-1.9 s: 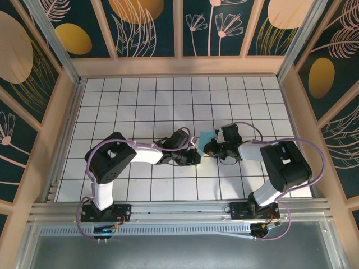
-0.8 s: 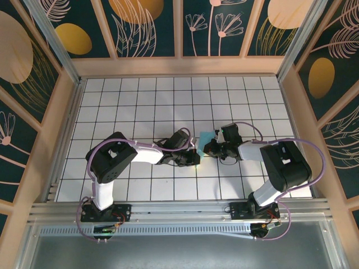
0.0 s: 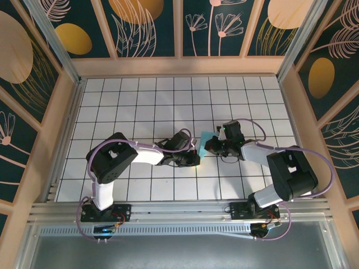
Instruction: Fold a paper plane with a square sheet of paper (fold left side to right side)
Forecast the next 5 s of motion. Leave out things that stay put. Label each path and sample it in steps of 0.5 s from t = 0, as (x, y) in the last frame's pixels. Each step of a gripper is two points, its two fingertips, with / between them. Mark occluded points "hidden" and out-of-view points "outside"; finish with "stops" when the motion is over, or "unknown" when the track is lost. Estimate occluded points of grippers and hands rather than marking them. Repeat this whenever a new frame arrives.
robot's left gripper: (199, 163)/(199, 163) (200, 163)/(200, 163) (205, 156)/(205, 156) (204, 159)/(204, 159) (203, 160)/(203, 160) (198, 161)/(198, 161) (199, 162)/(199, 162) (201, 164)/(201, 164) (200, 164)/(200, 164) stops

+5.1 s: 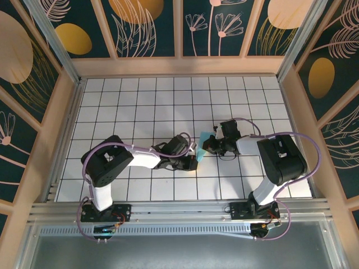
blue paper plane: (205, 145) (205, 145) (205, 145) (205, 145) (204, 145) (204, 145) (204, 145) (205, 145) (205, 144) (200, 139) (195, 135)
robot's left gripper: (197, 167)/(197, 167) (196, 166)/(196, 166) (202, 158)/(202, 158) (204, 157)/(204, 157) (201, 160)/(201, 160) (199, 160)/(199, 160) (198, 165)/(198, 165) (191, 163)/(191, 163) (172, 143)/(178, 143) (165, 139)/(172, 140) (155, 135)/(168, 135)
robot's right gripper: (203, 149)/(203, 149) (203, 149)/(203, 149) (203, 149)/(203, 149) (203, 149)/(203, 149) (202, 148)/(202, 148) (202, 148)/(202, 148) (202, 148)/(202, 148) (204, 145)/(206, 146) (202, 138)/(213, 140) (207, 143)/(211, 143) (209, 132)/(209, 132)

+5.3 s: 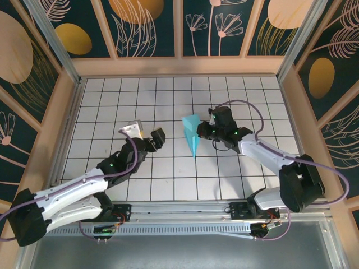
blue paper plane: (192, 132) (180, 140) (185, 143) (187, 144) (190, 145) (190, 145) (190, 145) (190, 145) (189, 146) (191, 136) (198, 121)
robot's left gripper: (142, 132)/(159, 129) (129, 136)/(147, 129) (132, 138)/(150, 131) (136, 141)/(154, 135) (137, 141)/(155, 135) (136, 139)/(153, 133) (135, 139)/(153, 132) (135, 138)/(152, 132) stops
robot's right gripper: (198, 130)/(198, 130) (186, 137)/(186, 137) (190, 141)/(190, 141) (193, 142)/(193, 142) (193, 143)/(197, 144) (192, 140)/(201, 142) (184, 146)/(194, 147) (187, 149)/(194, 150) (188, 150)/(192, 151) (190, 148)/(190, 148) (201, 123)/(201, 123)

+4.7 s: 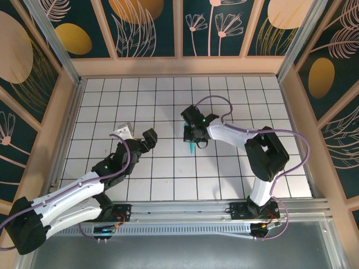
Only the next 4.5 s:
blue paper plane: (192, 132) (201, 115) stops
robot's left gripper: (133, 137)/(151, 130) (133, 137)/(151, 131) (135, 138)/(153, 133) (137, 137)/(155, 132) (137, 137)/(155, 132) (137, 135)/(156, 131) (126, 126)/(146, 121) (98, 119)/(118, 111) (85, 126)/(105, 117) (91, 126)/(111, 120)
robot's right gripper: (191, 138)/(192, 138) (203, 121)/(203, 121) (204, 122)/(204, 122) (202, 123)/(205, 123) (199, 122)/(206, 122) (200, 120)/(207, 120) (204, 116)/(217, 116) (236, 112)/(255, 118) (251, 123)/(269, 130) (242, 122)/(261, 126)

